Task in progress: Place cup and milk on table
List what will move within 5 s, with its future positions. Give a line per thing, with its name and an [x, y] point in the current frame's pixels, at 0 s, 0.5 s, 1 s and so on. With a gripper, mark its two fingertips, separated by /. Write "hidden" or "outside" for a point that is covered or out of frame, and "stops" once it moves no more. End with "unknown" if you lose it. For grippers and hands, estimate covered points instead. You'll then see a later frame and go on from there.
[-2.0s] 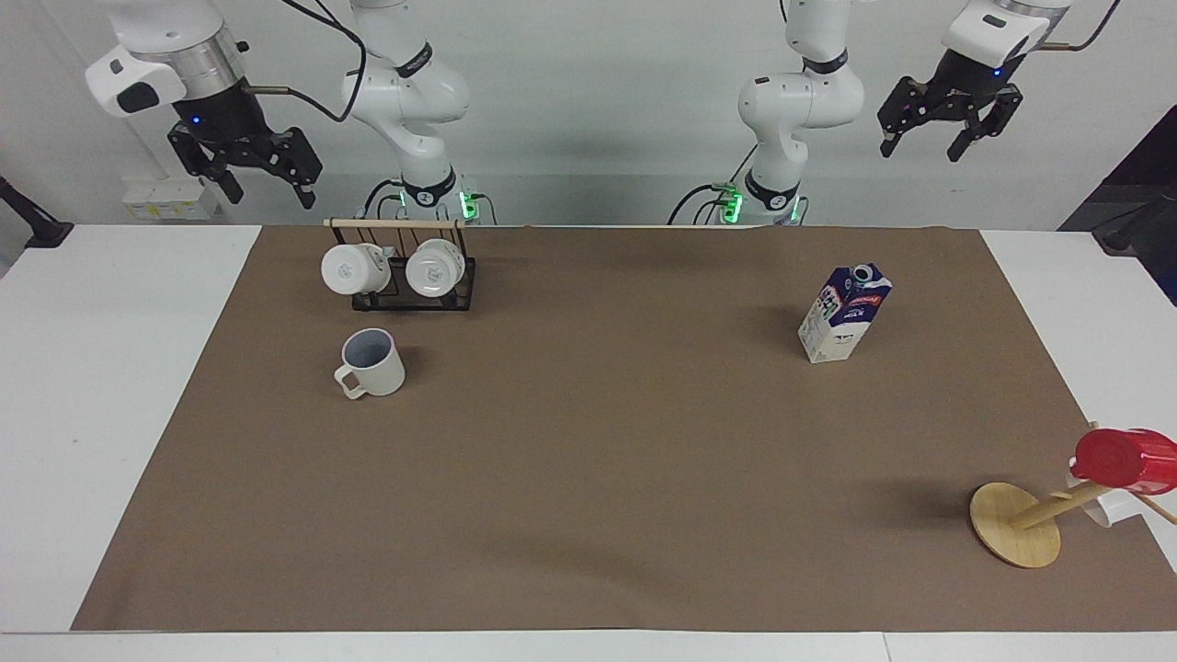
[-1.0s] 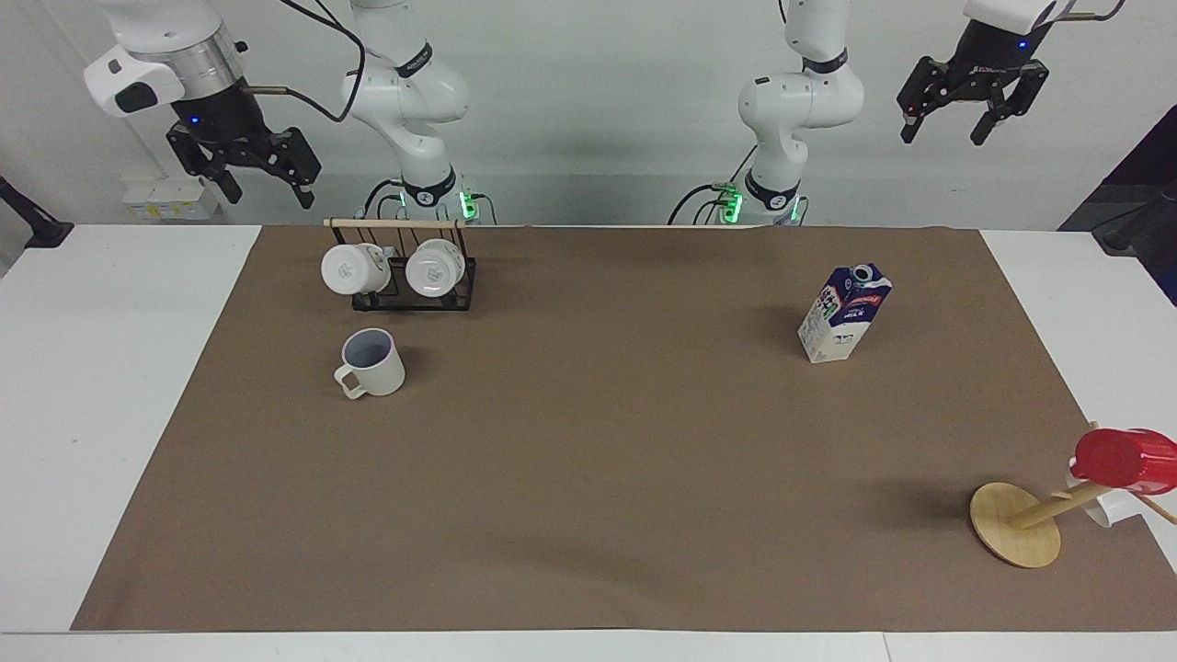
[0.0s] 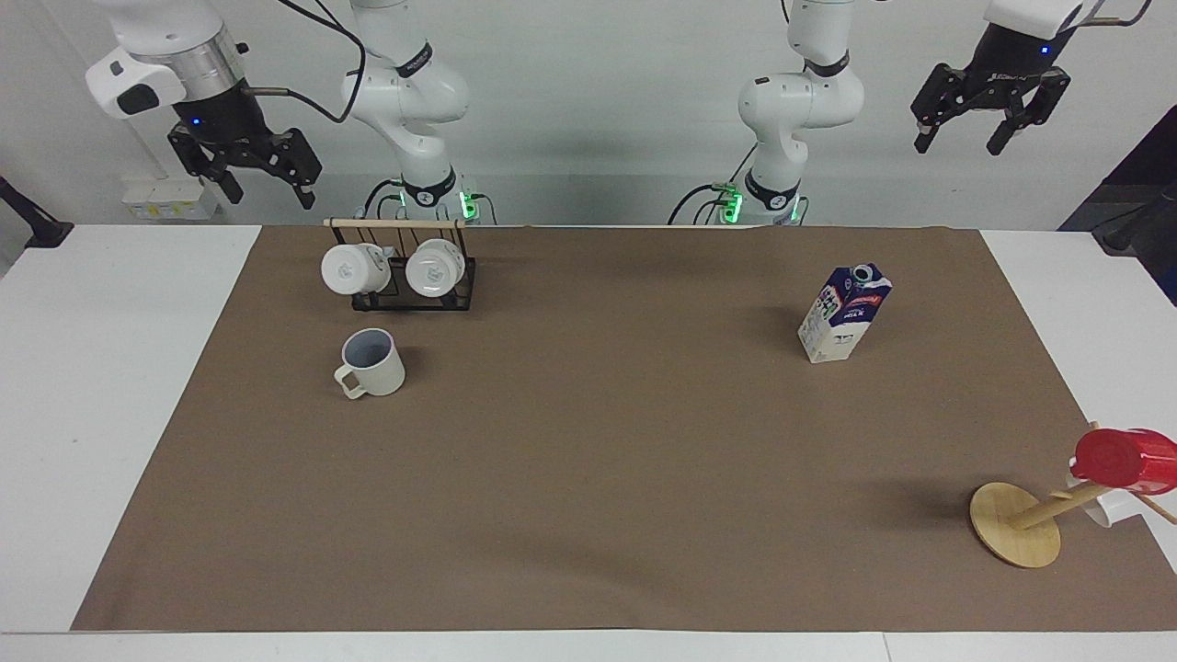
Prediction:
white mug with dark interior: [371, 362] [371, 362] [371, 362] [371, 362] [371, 362] [371, 362] [369, 366] [405, 355] [501, 337] [561, 342] [577, 353]
robot's left gripper: [925, 147]/[993, 148] [926, 146]/[994, 147] [927, 170]/[995, 170] [925, 211]/[991, 210] [926, 225]/[990, 224] [915, 243]/[976, 241] [913, 246]/[974, 245] [895, 248]/[955, 246] [869, 250]/[925, 248] [852, 270]/[906, 270] [841, 288]/[893, 287]
robot's right gripper: [236, 206]/[303, 213] [257, 233]/[322, 238] [328, 304]/[386, 304] [356, 339]/[409, 338] [365, 354]/[417, 352] [381, 364]/[410, 362] [393, 365]/[395, 365] [435, 349]/[437, 349] [528, 337]/[530, 337] [588, 344]/[590, 345] [611, 365]/[613, 365]

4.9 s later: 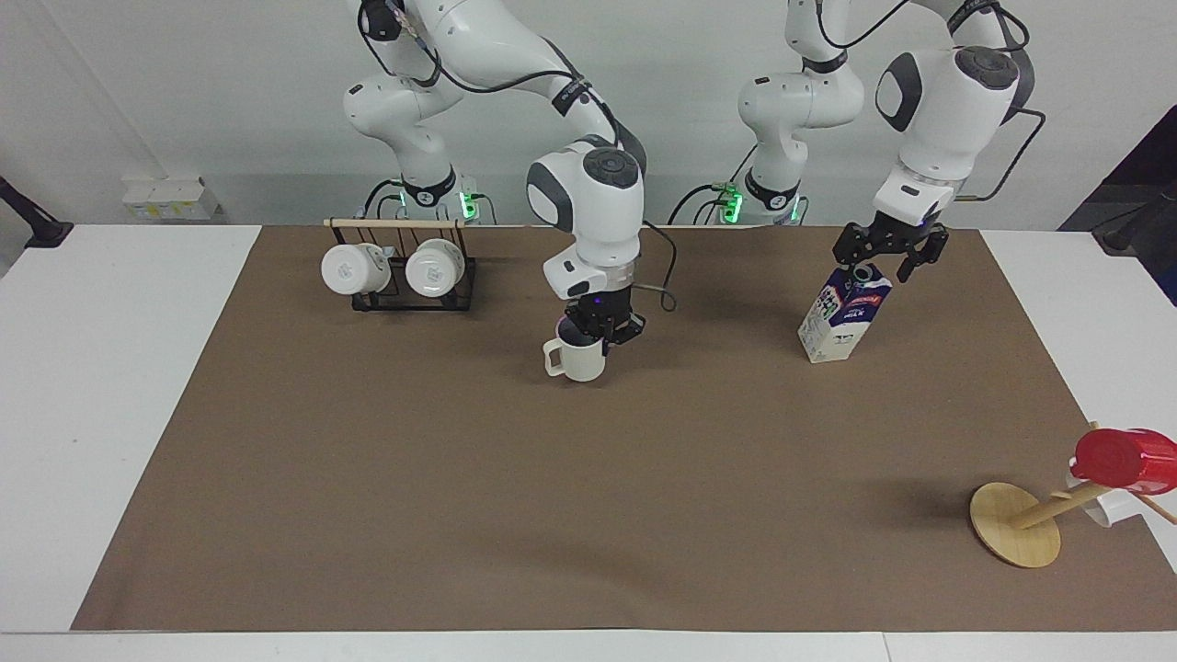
blue and white milk carton: [844, 313] [844, 313] [844, 313] [843, 311] [790, 312] [725, 330] [701, 348] [691, 348] [679, 348] stops
robot's left gripper: [841, 287]/[893, 287] [831, 290]/[883, 290] [839, 294]/[872, 294] [842, 294]/[873, 293] [802, 289]/[831, 288] [713, 303]/[742, 304] [695, 330]/[724, 330] [677, 329]/[706, 329] [668, 331]/[697, 330] [657, 326]/[709, 326] [689, 293]/[745, 290]
robot's right gripper: [609, 363]/[611, 363] [612, 369]/[614, 369] [608, 369]/[619, 372] [587, 362]/[635, 373] [500, 343]/[557, 352] [425, 312]/[485, 321] [329, 276]/[392, 283] [275, 218]/[340, 228] [226, 193]/[288, 206] [244, 203]/[308, 211] [241, 199]/[306, 206]

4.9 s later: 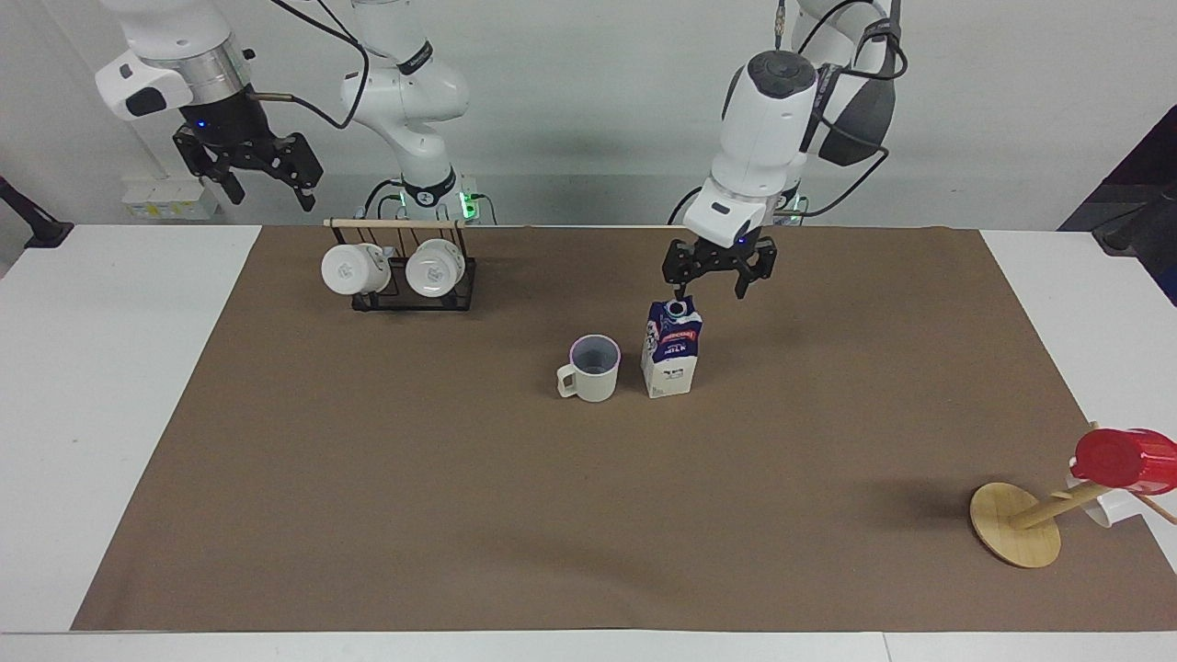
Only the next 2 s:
robot's left gripper: [682, 299]/[737, 296] [787, 264]/[847, 262] [872, 244]/[934, 243] [906, 233]/[967, 232] [904, 230]/[967, 231]

